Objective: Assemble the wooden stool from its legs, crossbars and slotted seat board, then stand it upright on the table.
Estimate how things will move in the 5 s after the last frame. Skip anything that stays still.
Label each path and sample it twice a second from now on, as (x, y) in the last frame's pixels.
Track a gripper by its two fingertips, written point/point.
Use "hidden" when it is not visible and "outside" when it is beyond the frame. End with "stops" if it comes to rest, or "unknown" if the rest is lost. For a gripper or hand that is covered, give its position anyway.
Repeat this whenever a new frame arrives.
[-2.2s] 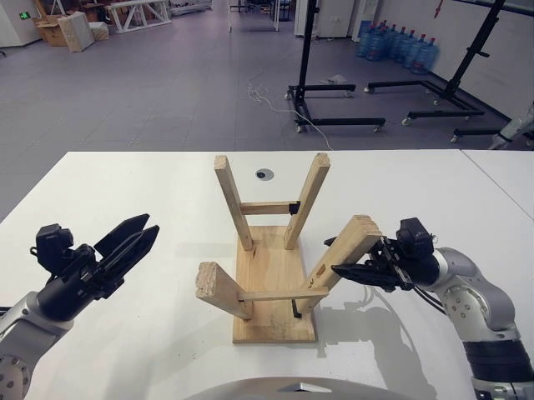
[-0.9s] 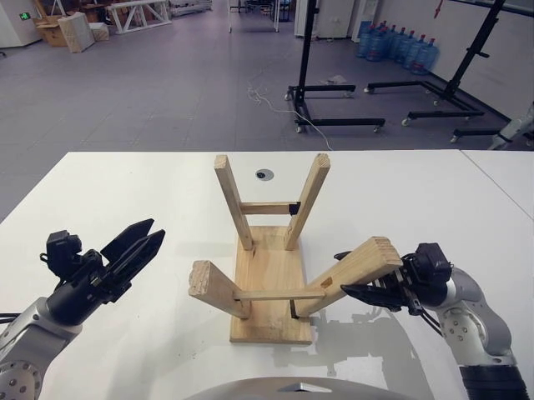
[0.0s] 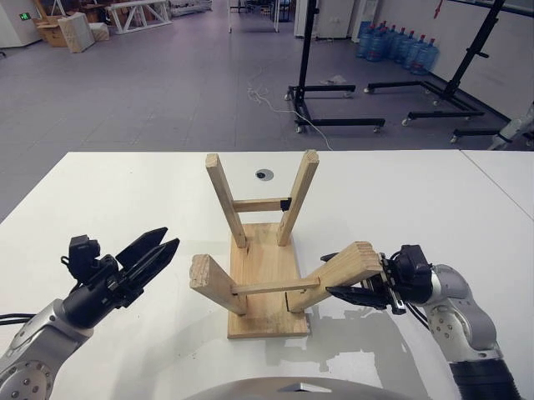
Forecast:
wooden stool: (269, 257) (261, 256) (255, 261) (259, 258) (262, 257) (270, 261) (275, 264) (277, 264) stops
wooden stool leg: (335, 276) (324, 276) (317, 277) (321, 275) (325, 274) (336, 276) (346, 276) (349, 274) (350, 273) (350, 273) (354, 271)
left gripper: (168, 227)/(179, 239) (189, 226)/(203, 240) (202, 221)/(215, 236) (186, 243)/(199, 273) (186, 250)/(198, 286) (199, 261)/(209, 299) (210, 264)/(218, 302) (215, 261)/(223, 298) (217, 260)/(225, 297) (219, 262)/(227, 300) (222, 267)/(234, 305)
right gripper: (320, 258)/(325, 288) (309, 258)/(314, 288) (302, 260)/(308, 290) (306, 256)/(312, 286) (311, 256)/(316, 285) (302, 251)/(309, 289) (304, 259)/(314, 306) (314, 277)/(324, 326) (324, 296)/(332, 345) (315, 303)/(318, 348) (330, 297)/(325, 337)

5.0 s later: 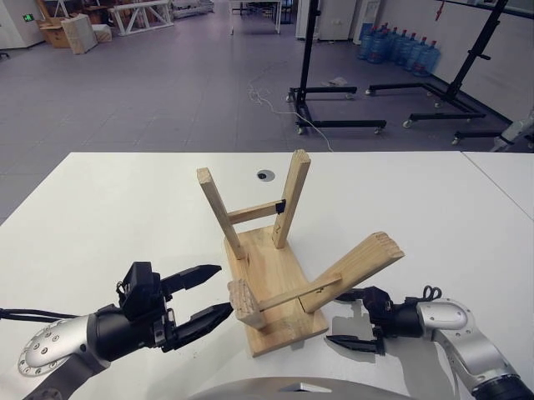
wooden stool: (279, 263) (269, 252) (254, 237) (248, 231) (249, 230) (245, 232) (244, 230) (245, 229) (246, 231) (251, 224) (249, 219)
wooden stool leg: (354, 271) (340, 253) (319, 224) (312, 215) (311, 214) (308, 214) (306, 212) (308, 211) (310, 216) (308, 220) (306, 215)
left gripper: (222, 267)/(234, 305) (223, 263)/(241, 297) (220, 252)/(239, 280) (213, 244)/(234, 266) (211, 243)/(233, 264) (215, 241)/(236, 262) (213, 241)/(234, 262) (233, 242)/(258, 267) (252, 239)/(276, 267) (245, 238)/(267, 262) (246, 237)/(266, 262)
right gripper: (330, 297)/(325, 337) (318, 282)/(311, 319) (315, 260)/(301, 290) (345, 206)/(321, 227) (338, 105)/(286, 155) (280, 177)/(266, 212) (289, 173)/(264, 211) (314, 149)/(288, 174) (311, 145)/(286, 168) (299, 135)/(274, 166) (303, 125)/(274, 155)

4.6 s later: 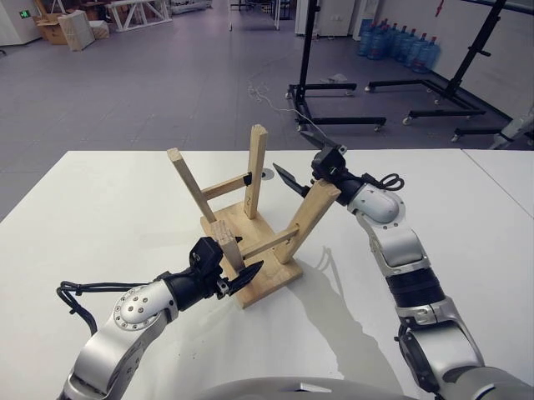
wooden stool: (252, 222) (249, 218) (244, 218) (243, 219) (242, 221) (238, 230) (233, 242) (228, 254) (230, 251) (232, 251) (234, 256)
wooden stool leg: (308, 221) (305, 214) (300, 216) (299, 216) (296, 220) (288, 233) (279, 259) (270, 288) (269, 285) (276, 278) (296, 266)
left gripper: (242, 238)/(264, 261) (247, 237)/(266, 262) (240, 227)/(259, 255) (225, 234)/(247, 264) (206, 253)/(224, 282) (186, 283)/(206, 303) (172, 301)/(190, 323) (159, 316)/(175, 342) (175, 300)/(191, 326) (180, 282)/(194, 308) (166, 261)/(179, 288)
right gripper: (299, 131)/(273, 163) (304, 123)/(274, 153) (295, 125)/(265, 151) (327, 121)/(293, 141) (340, 151)/(310, 166) (300, 207)/(283, 235) (301, 226)/(289, 257) (312, 237)/(303, 268) (304, 216)/(293, 243) (301, 216)/(291, 243) (308, 248)/(299, 280)

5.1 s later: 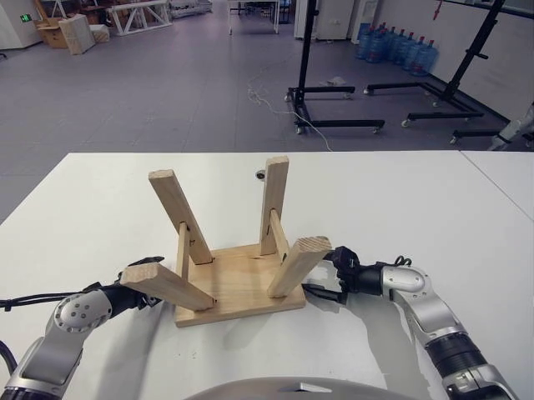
wooden stool: (234, 257) (228, 255) (238, 262) (241, 262) (247, 260) (257, 261) (286, 284) stops
wooden stool leg: (299, 264) (291, 265) (306, 282) (309, 281) (316, 274) (328, 269) (347, 258) (342, 257) (341, 257) stops
left gripper: (164, 258)/(177, 285) (167, 257)/(178, 285) (171, 267)/(183, 298) (182, 283)/(195, 316) (195, 288)/(207, 313) (208, 290)/(217, 307) (223, 271)/(233, 283) (224, 268)/(238, 277) (182, 260)/(186, 270) (181, 308)/(187, 334) (208, 325)/(216, 358)
right gripper: (309, 252)/(300, 285) (315, 251)/(306, 284) (321, 263)/(312, 298) (315, 273)/(304, 311) (307, 280)/(297, 309) (310, 282)/(301, 300) (342, 289)/(335, 308) (347, 299)/(337, 312) (355, 275)/(353, 284) (365, 277)/(365, 304) (363, 324)/(357, 373)

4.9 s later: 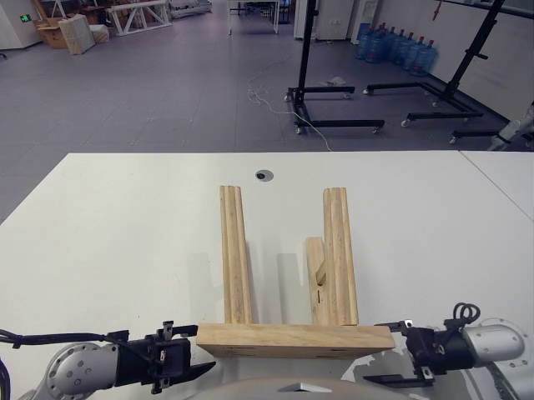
wooden stool: (291, 287) (281, 267) (285, 246) (292, 254) (290, 250) (288, 246) (285, 242) (285, 242) (279, 227) (262, 195) (252, 176)
wooden stool leg: (340, 256) (329, 238) (331, 219) (329, 202) (332, 225) (335, 248) (339, 272) (338, 272) (328, 266) (305, 232) (291, 210)
left gripper: (209, 329)/(216, 362) (205, 302)/(216, 332) (219, 288)/(227, 309) (224, 291)/(229, 312) (203, 253)/(211, 269) (182, 215)/(192, 227) (161, 177)/(173, 184) (203, 302)/(215, 357) (236, 278)/(249, 313) (237, 244)/(252, 267) (183, 167)/(219, 184)
right gripper: (367, 326)/(362, 377) (335, 311)/(327, 347) (332, 283)/(325, 307) (350, 272)/(345, 292) (356, 254)/(352, 260) (362, 236)/(358, 228) (367, 218)/(365, 197) (380, 300)/(371, 298) (348, 291)/(339, 285) (305, 255)/(301, 255) (345, 159)/(325, 166)

